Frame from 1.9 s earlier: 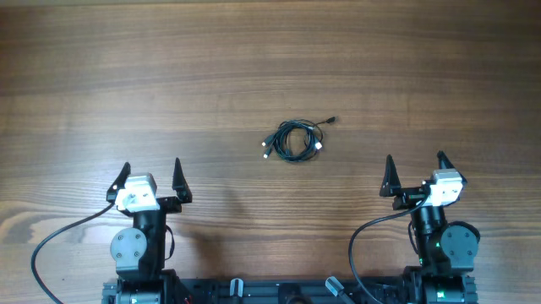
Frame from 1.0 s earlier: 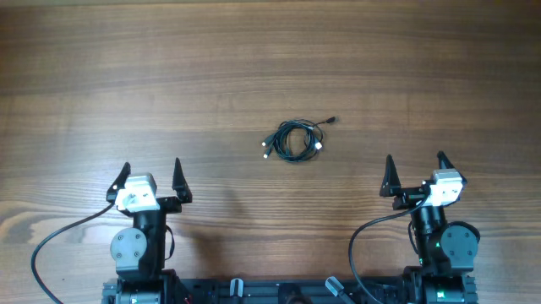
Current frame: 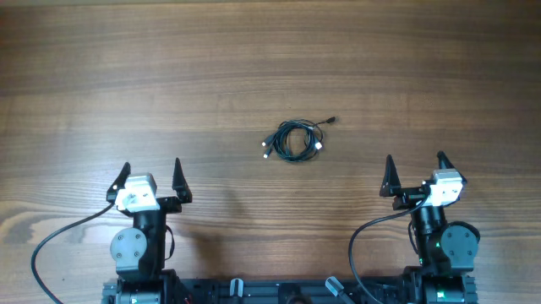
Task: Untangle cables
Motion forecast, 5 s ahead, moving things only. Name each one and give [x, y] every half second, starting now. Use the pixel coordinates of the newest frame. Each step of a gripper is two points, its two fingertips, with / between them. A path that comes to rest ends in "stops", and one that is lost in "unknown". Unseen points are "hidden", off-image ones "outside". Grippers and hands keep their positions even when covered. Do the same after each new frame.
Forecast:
thick black cable: [292, 141] [292, 141] [292, 141] [292, 141] [292, 141] [292, 141] [292, 141] [289, 141] [262, 142] [256, 132] [257, 119]
kinked black cable: [302, 139] [302, 139] [302, 139] [302, 139] [302, 139] [302, 139] [302, 139] [297, 139] [264, 143] [258, 138] [259, 131]
thin black cable with silver plug: [298, 140] [298, 140] [298, 140] [298, 140] [298, 140] [298, 140] [298, 140] [293, 141] [262, 144] [256, 140] [257, 134]
robot's left gripper: [129, 164]/[176, 159] [129, 164]/[176, 159] [184, 158]/[226, 197] [171, 169]/[207, 163] [172, 168]/[208, 148] [172, 163]/[208, 144] [173, 164]/[208, 144] [173, 164]/[208, 144] [192, 162]/[218, 147] [205, 151]/[230, 137] [196, 157]/[226, 131]
robot's right gripper: [390, 156]/[437, 153] [390, 156]/[437, 153] [390, 156]/[437, 153] [390, 156]/[437, 153] [375, 167]/[398, 161] [317, 146]/[350, 156] [298, 148]/[318, 159] [307, 152]/[311, 155] [262, 135]/[262, 135] [239, 111]/[239, 111] [274, 119]/[274, 119]

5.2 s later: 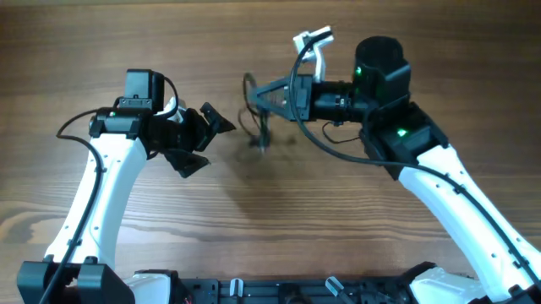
thick black cable: [257, 114] [233, 125] [256, 135] [250, 132] [256, 118] [260, 132] [278, 145] [284, 151] [277, 149] [288, 141] [292, 135]
kinked black cable: [259, 128] [233, 148] [235, 147] [235, 134] [246, 132] [256, 132] [292, 129] [289, 120] [260, 111] [268, 132] [266, 117]
thin black cable with silver plug: [257, 131] [226, 154] [218, 151] [225, 133] [245, 136] [249, 150] [271, 158] [274, 158] [263, 156] [267, 157] [270, 156]
robot's left gripper: [208, 160]/[233, 127] [205, 149]/[205, 149] [191, 119]/[191, 119] [198, 80]/[198, 80] [247, 69]/[247, 69] [238, 95]/[238, 95] [175, 129]/[182, 121] [207, 128]/[233, 113] [206, 131]/[237, 115] [194, 138]/[228, 114] [236, 115]/[261, 106]
robot's right gripper: [250, 95]/[250, 95] [234, 95]/[234, 95] [364, 137]/[364, 138] [329, 111]/[365, 131] [268, 136]/[302, 129] [278, 117]/[279, 116] [308, 100]/[308, 100] [273, 108]/[274, 108] [279, 78]/[279, 78] [282, 113]/[283, 113] [287, 34]/[287, 34]

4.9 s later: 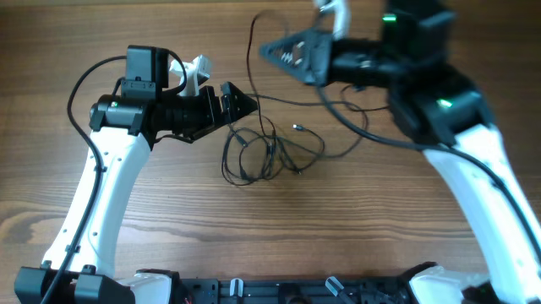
thick black cable: [292, 135] [296, 135] [296, 135] [296, 135] [296, 135] [296, 135] [296, 135] [301, 136] stops
kinked black cable: [264, 118] [275, 114] [275, 114] [279, 108] [290, 92] [271, 89] [266, 82] [287, 77] [299, 104] [292, 97] [284, 97]
thin black cable with silver plug: [270, 155] [270, 160] [270, 160] [267, 158] [259, 153] [256, 152] [256, 149] [269, 161] [272, 169] stops
robot's left gripper: [228, 119]/[256, 106] [279, 129]/[301, 143] [261, 106]/[290, 123] [279, 102]/[279, 102] outside outside outside [176, 103]/[186, 90] [234, 125]/[265, 114] [256, 122]/[287, 105] [272, 123]/[272, 123]
robot's right gripper: [266, 46]/[267, 46] [310, 16]/[310, 17] [308, 25]/[308, 25] [350, 51]/[352, 53] [327, 99]/[367, 103] [247, 88]/[284, 75] [270, 70]/[270, 70] [321, 6]/[321, 6] outside [291, 28]/[292, 28] [295, 34]/[295, 34]

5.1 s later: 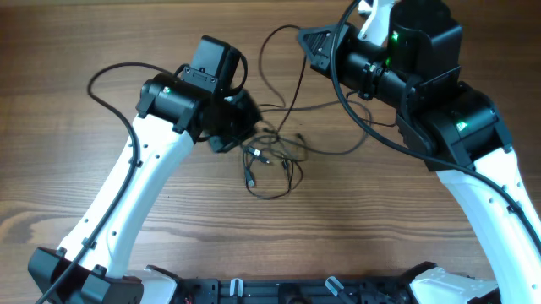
kinked black cable: [283, 97] [262, 91] [258, 119] [260, 119] [262, 115] [256, 128] [248, 148] [241, 165] [244, 164] [254, 153] [258, 135]
thin black cable with silver plug: [272, 167] [260, 164] [251, 159] [248, 156] [247, 153] [248, 157] [248, 163] [249, 169] [250, 169] [251, 168] [247, 162]
robot's left gripper: [257, 129]/[257, 129] [164, 137]/[164, 137] [245, 94]/[245, 94] [248, 93]/[248, 93] [232, 106]/[232, 106] [188, 112]/[189, 110] [215, 115]/[226, 108] [161, 149]/[190, 115] [123, 166]/[144, 125] [126, 164]/[146, 126] [207, 141]/[238, 119]
robot's right gripper: [301, 35]/[301, 36] outside [346, 67]/[367, 87] [273, 99]/[309, 123] [287, 98]/[288, 98] outside [338, 55]/[375, 76] [257, 153]/[299, 137] [259, 183]/[289, 169] [265, 176]/[265, 176] [243, 108]/[243, 108]

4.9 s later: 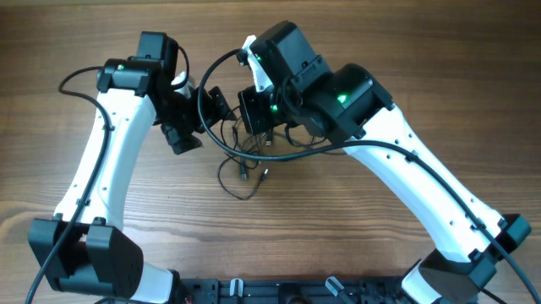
kinked black cable: [258, 135] [262, 131] [263, 129] [258, 133] [266, 120] [287, 110] [293, 113] [221, 87] [240, 98] [238, 102] [254, 95]
thin black cable with silver plug: [247, 162] [249, 160] [249, 160] [250, 160] [255, 159] [270, 161] [277, 162] [271, 139] [254, 127] stops
robot's left gripper: [202, 143]/[234, 118] [233, 127]/[234, 126] [214, 129]/[225, 97] [224, 122]/[228, 99] [192, 130]/[192, 130] [172, 134]/[172, 134] [154, 132]/[154, 132] outside outside outside [98, 53]/[98, 38]
robot's right gripper: [243, 108]/[243, 108] [261, 102]/[261, 102] [263, 100]/[264, 100] [233, 114]/[233, 114] [349, 92]/[350, 92] [395, 47]/[396, 47] outside [365, 56]/[383, 60] [242, 118]/[268, 99] [196, 94]/[223, 70] [230, 14]/[231, 14]

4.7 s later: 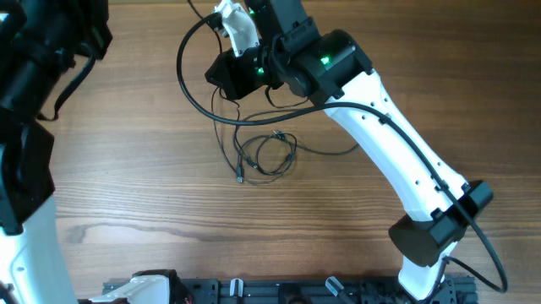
kinked black cable: [241, 103] [266, 87] [292, 72] [284, 82] [286, 92] [266, 75] [232, 35] [216, 19] [144, 26] [108, 33] [108, 35]
robot's left gripper: outside [125, 104]/[144, 67] [223, 81]/[266, 75] [258, 53]/[289, 61] [277, 53]/[278, 53] [255, 26]/[255, 26] outside outside outside [5, 46]/[40, 22] [84, 54]/[117, 40]
robot's right gripper: [209, 76]/[209, 76] outside outside outside outside [329, 34]/[358, 75] [318, 94]/[357, 120] [312, 108]/[353, 131] [298, 126]/[342, 143] stops

